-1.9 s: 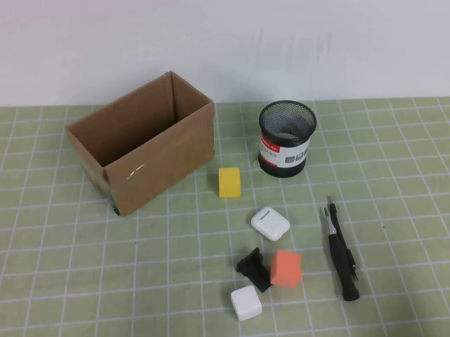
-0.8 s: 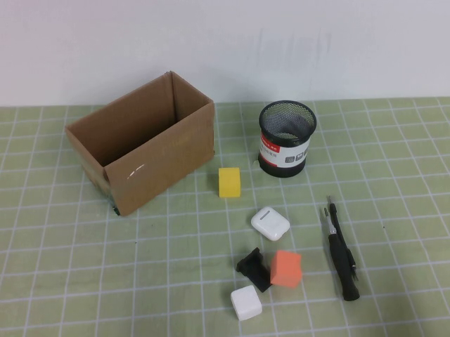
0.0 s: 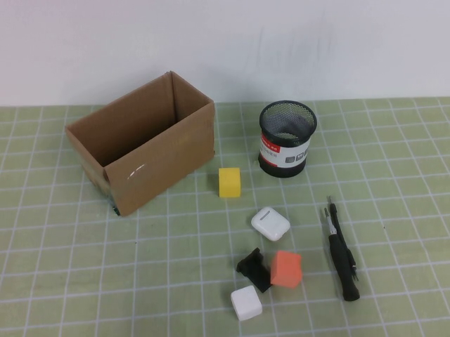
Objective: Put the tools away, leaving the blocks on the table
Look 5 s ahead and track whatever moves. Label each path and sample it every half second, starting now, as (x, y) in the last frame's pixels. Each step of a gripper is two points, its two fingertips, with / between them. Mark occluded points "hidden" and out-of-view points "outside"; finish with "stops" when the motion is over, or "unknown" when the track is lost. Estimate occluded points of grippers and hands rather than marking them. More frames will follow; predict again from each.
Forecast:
black-handled screwdriver: (341, 259) (341, 259) (341, 259) (341, 259) (341, 259) (341, 259) (339, 259) (337, 259) (324, 100) (304, 94) (290, 114)
thin black flexible screwdriver shaft: (342, 237) (342, 237) (342, 237) (342, 237) (342, 237) (344, 237) (350, 237) (356, 236) stops
robot's right gripper: outside outside outside (383, 212)/(399, 210) (335, 243)/(351, 240) (326, 248)/(341, 245) (324, 253)/(339, 251) (324, 248)/(333, 246) (313, 74)/(324, 71) (294, 77)/(303, 74) (288, 93)/(300, 89)

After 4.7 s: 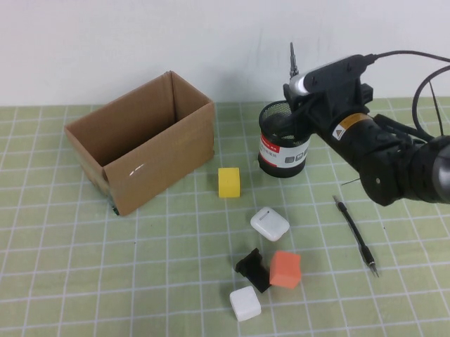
black-handled screwdriver: (295, 107) (286, 119) (281, 126) stops
thin black flexible screwdriver shaft: (356, 236) (356, 236) (356, 236) (356, 236) (349, 213) (326, 134) (298, 86) (279, 120) (273, 124) stops
robot's right gripper: (288, 89)/(300, 84) (291, 95)/(304, 91) (318, 183)/(331, 178) (326, 201)/(339, 198) (338, 204)/(340, 204) (321, 69)/(323, 69) (282, 47)/(283, 47) (280, 71)/(288, 67) (354, 30)/(355, 30) outside outside

